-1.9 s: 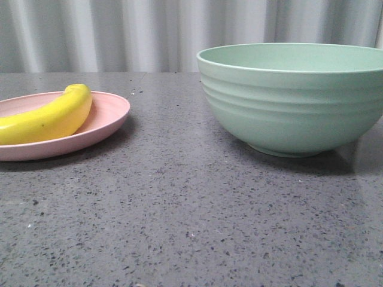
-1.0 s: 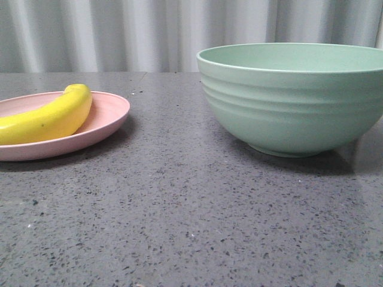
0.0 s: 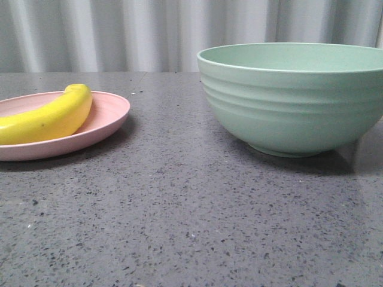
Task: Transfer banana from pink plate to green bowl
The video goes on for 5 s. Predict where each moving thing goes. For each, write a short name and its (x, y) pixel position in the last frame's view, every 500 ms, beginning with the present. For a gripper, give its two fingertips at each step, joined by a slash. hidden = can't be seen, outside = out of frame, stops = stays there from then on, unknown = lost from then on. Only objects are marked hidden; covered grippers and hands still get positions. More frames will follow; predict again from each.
yellow banana: (45, 121) (45, 121) (45, 121) (45, 121) (45, 121) (45, 121) (45, 121) (45, 121) (54, 99) (62, 77) (81, 44)
left black gripper: outside outside outside outside outside outside outside (63, 126)/(39, 114) (76, 104)/(52, 92) (89, 82)/(65, 71) (116, 50)/(92, 40)

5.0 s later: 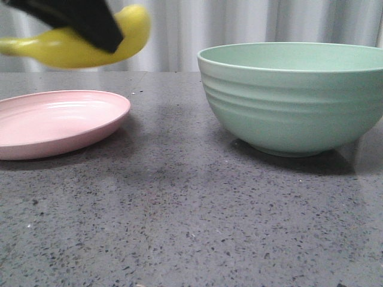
yellow banana: (82, 44) (152, 35) (160, 35) (160, 46) (222, 31) (282, 33) (298, 61) (284, 66) (281, 67) stops
left black gripper: (117, 49)/(93, 39) (188, 42)/(158, 30) (198, 43)/(168, 31) (201, 42)/(168, 31) outside outside outside outside outside outside outside
right black gripper: outside outside (241, 38)/(342, 9) (234, 27)/(337, 7) outside outside (279, 27)/(319, 27) (278, 25)/(319, 27) outside outside outside

